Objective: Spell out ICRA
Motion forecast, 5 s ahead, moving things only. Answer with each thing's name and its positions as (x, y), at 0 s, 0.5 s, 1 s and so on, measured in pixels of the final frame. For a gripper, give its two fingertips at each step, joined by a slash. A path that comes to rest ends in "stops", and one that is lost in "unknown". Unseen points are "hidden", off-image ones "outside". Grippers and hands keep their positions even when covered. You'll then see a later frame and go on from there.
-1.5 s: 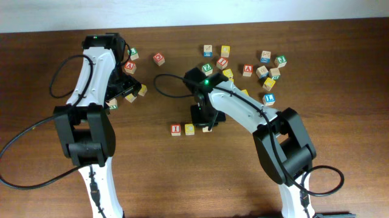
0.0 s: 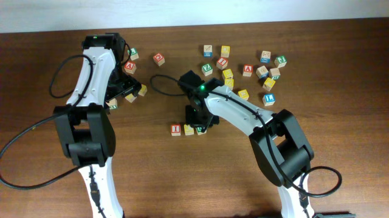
red letter A block: (247, 70) hidden hidden hidden (247, 70) (247, 70) (247, 70) (247, 70) (247, 70) (247, 70) (246, 92)
robot's right gripper: (196, 125)/(201, 125) (197, 124)/(204, 124) (198, 105)/(209, 106) (267, 68)/(290, 80) (281, 63)/(307, 79) (283, 56)/(308, 71) (242, 57)/(261, 60) (237, 60)/(252, 63) (235, 68)/(249, 70) (241, 73)/(246, 74) (245, 93)/(250, 93)

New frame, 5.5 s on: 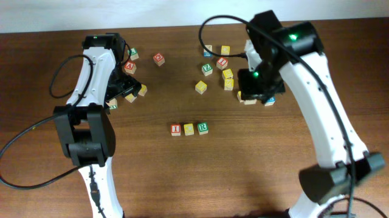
red letter A block: (250, 97) (221, 120) hidden hidden hidden (216, 127) stops
robot's left gripper: (109, 113)/(133, 99) (109, 114)/(133, 99) (109, 114)/(133, 99) (109, 114)/(133, 99) (109, 114)/(133, 99) (109, 113)/(133, 99) (109, 114)/(133, 99) (130, 104)/(152, 93) (106, 119)/(137, 109) (145, 120)/(145, 120) (156, 125)/(156, 125)
robot's right gripper: (244, 98)/(249, 97) (217, 119)/(222, 119) (216, 127)/(221, 127) (211, 129)/(218, 129) (208, 130)/(220, 130) (207, 114)/(226, 113) (281, 91)/(318, 101) (273, 100)/(305, 107) (265, 97)/(296, 105) (259, 118)/(259, 118) (234, 122)/(234, 122)

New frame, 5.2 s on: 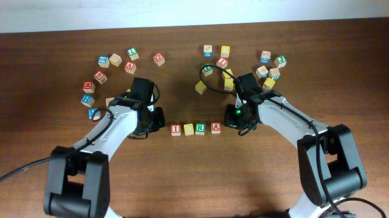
red letter I block: (176, 130) (176, 130) (179, 130) (182, 130) (185, 131) (187, 131) (187, 131) (187, 131) hidden hidden hidden
robot's left gripper: (157, 127)/(157, 127) (167, 130)/(167, 130) (172, 130)/(172, 130) (175, 129)/(175, 129) (178, 130)/(178, 130) (180, 130)/(180, 130) (168, 133)/(168, 133) (168, 146)/(168, 146) (195, 144)/(195, 144) (198, 138)/(198, 138) (197, 141)/(197, 141)
robot's right gripper: (229, 124)/(229, 124) (226, 125)/(226, 125) (223, 125)/(223, 125) (222, 124)/(222, 124) (220, 124)/(220, 124) (220, 124)/(220, 124) (220, 125)/(220, 125) (233, 116)/(233, 116) (231, 108)/(256, 115) stops

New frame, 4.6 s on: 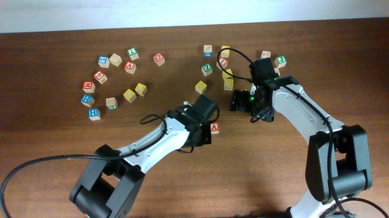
robot's left gripper: (198, 139)/(198, 139) (197, 140)/(197, 140) (195, 139)/(195, 139) (195, 138)/(195, 138) (196, 138)/(196, 138) (186, 145)/(186, 145) (186, 140)/(186, 140) (186, 138)/(186, 138) (165, 123)/(165, 123) (173, 125)/(173, 125) (176, 127)/(176, 127)
robot's right gripper: (231, 108)/(256, 115) (232, 108)/(256, 115) (231, 108)/(256, 115) (231, 108)/(256, 115) (231, 108)/(256, 115) (231, 108)/(256, 115) (231, 108)/(256, 115) (231, 108)/(256, 115) (231, 108)/(256, 115) (238, 114)/(240, 114) (225, 124)/(225, 124)

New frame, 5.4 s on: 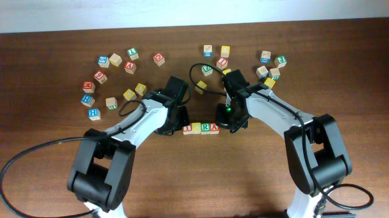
robot's left gripper: (178, 126)/(178, 126) (181, 126)/(181, 126) (181, 126)/(181, 126) (181, 126)/(181, 126) (177, 128)/(177, 128) (138, 120)/(154, 114) (129, 125)/(157, 114) (128, 126)/(157, 115) (115, 129)/(142, 115) (105, 135)/(131, 118) (104, 135)/(130, 118)
robot's right gripper: (221, 126)/(221, 126) (220, 126)/(220, 126) (221, 126)/(221, 126) (221, 126)/(221, 126) (228, 128)/(228, 128) (239, 119)/(239, 119) (254, 126)/(255, 126) (241, 137)/(241, 137) (219, 143)/(219, 143) (209, 143)/(209, 143) (208, 140)/(208, 140)

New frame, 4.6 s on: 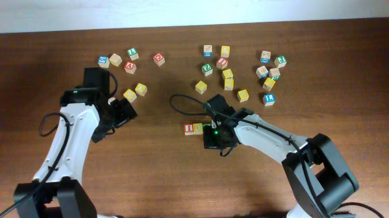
robot's left gripper: (104, 135)/(130, 118) (104, 135)/(130, 118) (104, 135)/(130, 118) (104, 135)/(130, 118) (104, 135)/(130, 118) (104, 135)/(130, 118) (104, 135)/(130, 118) (105, 135)/(131, 118) (107, 135)/(132, 118) (117, 133)/(144, 119) (117, 133)/(145, 119)
robot's right gripper: (210, 144)/(210, 144) (208, 140)/(208, 140) (208, 143)/(209, 143) (207, 139)/(207, 139) (206, 138)/(206, 138) (207, 146)/(207, 146) (222, 142)/(222, 142) (227, 145)/(227, 145) (226, 142)/(226, 142) (226, 142)/(226, 142) (220, 142)/(220, 142)

